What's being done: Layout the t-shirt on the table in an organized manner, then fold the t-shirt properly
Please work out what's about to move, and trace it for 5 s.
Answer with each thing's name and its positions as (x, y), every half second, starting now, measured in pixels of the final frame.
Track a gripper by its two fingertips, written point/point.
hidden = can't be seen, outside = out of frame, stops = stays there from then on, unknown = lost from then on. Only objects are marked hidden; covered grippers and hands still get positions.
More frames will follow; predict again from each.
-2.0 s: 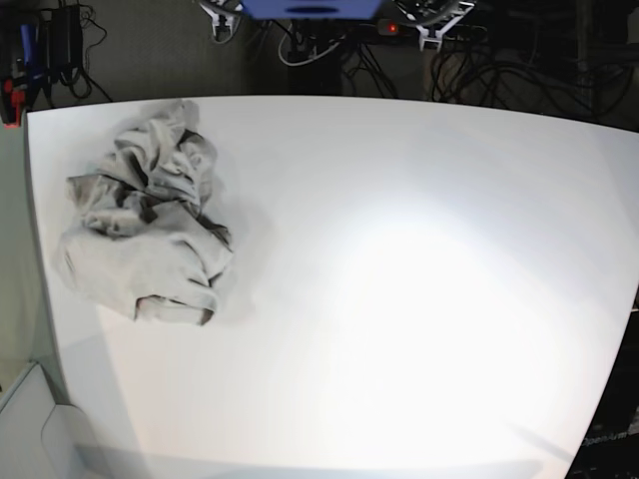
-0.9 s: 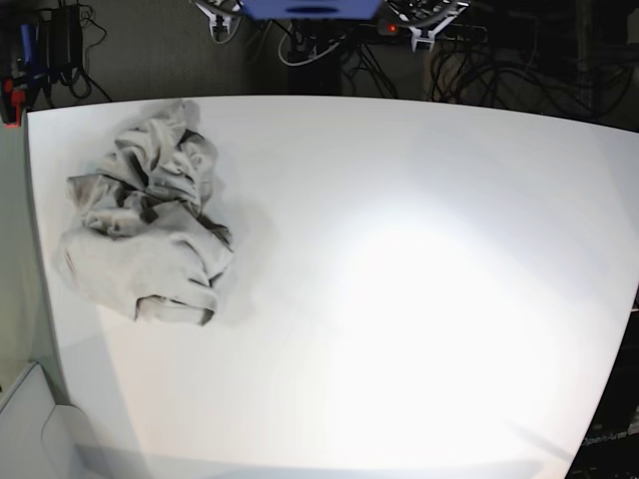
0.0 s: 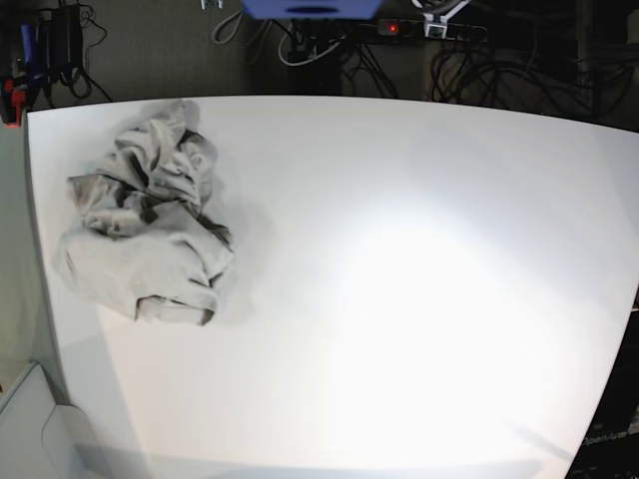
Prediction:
robot's left gripper: outside (443, 9)/(443, 9) (460, 18)/(459, 18) (474, 34)/(474, 34) (500, 75)/(500, 75) (500, 77)/(500, 77) (501, 127)/(501, 127) (531, 207)/(531, 207) (547, 243)/(521, 245) stops
robot's right gripper: outside outside outside outside outside (114, 39)/(113, 39) (132, 136)/(131, 136) (151, 203)/(140, 204) (162, 256)/(142, 257) (163, 232)/(133, 233) (163, 222)/(134, 221)

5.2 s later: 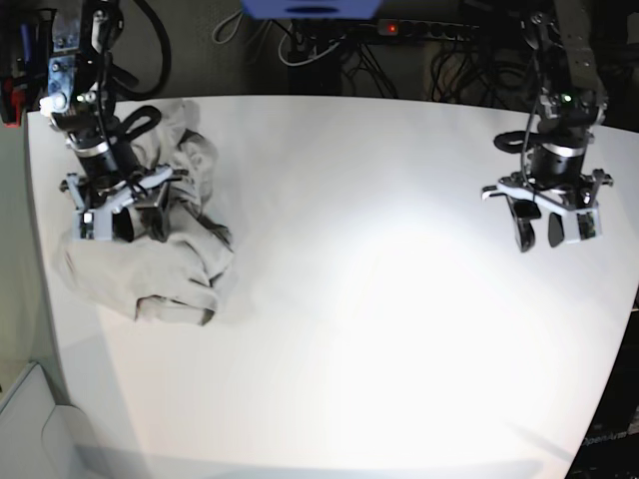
grey t-shirt: (149, 226) (149, 226) (152, 237) (162, 298) (168, 368) (168, 384) (285, 355) (365, 292) (382, 279) (387, 280) (387, 280)
robot's left gripper: (546, 244)/(520, 247) (547, 244)/(520, 247) (547, 244)/(520, 247) (563, 235)/(537, 239) (595, 224)/(571, 230) (595, 226)/(570, 232) (610, 206)/(586, 215) (611, 207)/(587, 215) (617, 202)/(578, 215) (600, 215)/(564, 229) (596, 203)/(560, 218)
robot's right gripper: (165, 238)/(136, 238) (173, 244)/(144, 243) (155, 275)/(154, 275) (142, 469)/(140, 469) outside outside outside (484, 356)/(473, 369) (437, 289)/(416, 322) (281, 312)/(256, 326) (290, 317)/(265, 325)

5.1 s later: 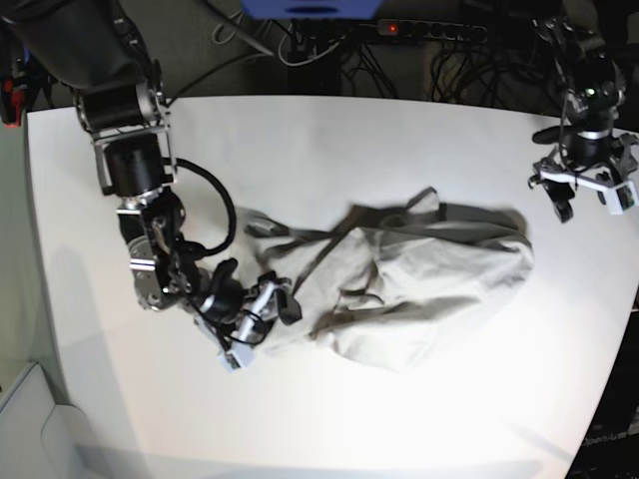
grey t-shirt: (387, 280) (374, 295) (356, 314) (318, 343) (319, 342) (319, 342) (319, 342) (344, 316) (385, 275) (409, 252) (409, 252)
robot's left gripper: (597, 204)/(561, 219) (601, 205)/(564, 220) (621, 194)/(586, 211) (617, 203)/(581, 220) (455, 236)/(415, 241) (376, 247)/(338, 249) (347, 257)/(346, 257) (396, 209)/(394, 209) (540, 188)/(538, 188) (555, 188)/(554, 189) (556, 189)/(554, 189)
robot's right gripper: (298, 317)/(274, 326) (313, 326)/(313, 326) (245, 474)/(244, 474) (190, 454)/(176, 452) (196, 387)/(165, 388) (197, 372)/(165, 375) (196, 370)/(164, 372) (197, 374)/(164, 376) (222, 340)/(190, 346) (245, 284)/(213, 297) (275, 260)/(245, 276)

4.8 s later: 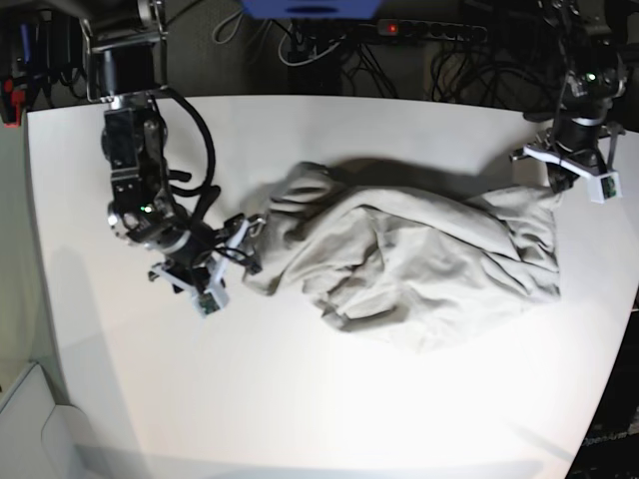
grey t-shirt: (409, 252) (409, 252) (408, 253) (402, 251) (401, 242) stops
robot's left gripper: (556, 189)/(554, 189) (554, 188)/(553, 188) (554, 188)/(553, 188) (580, 175)/(579, 176) (579, 152)/(577, 153) (565, 141)/(561, 143) (568, 151)/(540, 159) (601, 194)/(576, 207) (605, 214)/(583, 230) (562, 263)/(539, 278) (546, 259)/(524, 274)
robot's right gripper: (258, 271)/(226, 285) (271, 260)/(242, 275) (263, 264)/(261, 264) (189, 344)/(188, 344) (141, 374)/(140, 374) (199, 312)/(191, 315) (245, 295)/(222, 307) (253, 239)/(217, 257) (258, 210)/(223, 229) (265, 201)/(230, 219) (269, 199)/(234, 216)

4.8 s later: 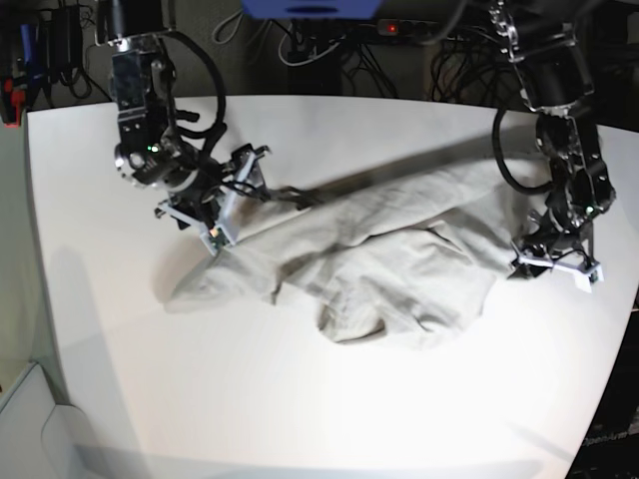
grey t-shirt: (399, 241) (399, 241) (399, 241) (391, 238) (373, 227) (329, 234) (317, 236) (315, 234) (314, 234) (316, 232) (327, 222)
robot's left gripper: (546, 257)/(523, 272) (537, 265)/(529, 272) (533, 265)/(532, 266) (533, 249)/(532, 250) (523, 233)/(522, 233) (514, 229)/(513, 230) (507, 197)/(491, 207) (542, 228)/(504, 247) (458, 297)/(420, 315) (462, 250)/(424, 263) (520, 231)/(481, 246)
robot's right gripper: (265, 199)/(230, 216) (279, 191)/(244, 208) (282, 210)/(248, 225) (252, 226)/(250, 227) (139, 262)/(136, 263) (50, 259)/(48, 258) (77, 226)/(67, 226) (62, 232)/(34, 231) (128, 256)/(98, 259) (149, 261)/(119, 267) (201, 246)/(171, 256)

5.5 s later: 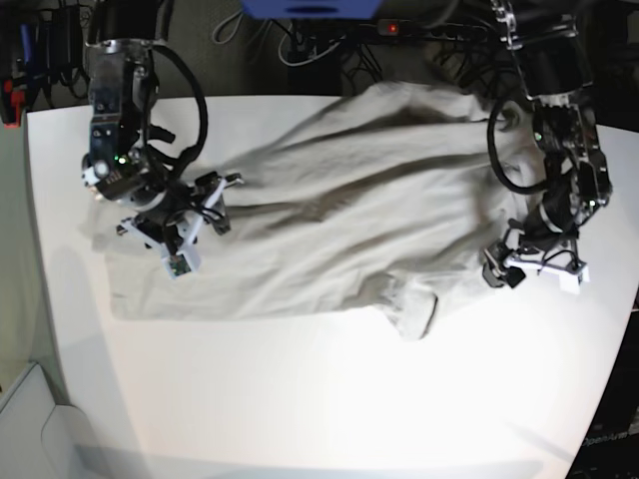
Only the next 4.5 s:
grey t-shirt: (338, 213) (338, 213) (340, 213) (355, 226) (370, 239) (379, 247) (379, 247) (379, 247) (377, 253) (377, 253)
robot's left gripper: (520, 260)/(489, 285) (495, 283)/(457, 301) (476, 287)/(473, 288) (515, 392)/(514, 393) (523, 386)/(515, 390) (563, 364)/(530, 379) (527, 218)/(493, 233) (521, 246)/(492, 264) (517, 293)/(486, 309) (514, 273)/(484, 289)
robot's right gripper: (227, 228)/(199, 239) (224, 231)/(196, 242) (224, 239)/(196, 249) (216, 236)/(188, 247) (213, 238)/(183, 250) (194, 230)/(156, 245) (191, 234)/(153, 247) (191, 229)/(153, 243) (188, 213)/(152, 225) (190, 230)/(165, 238)

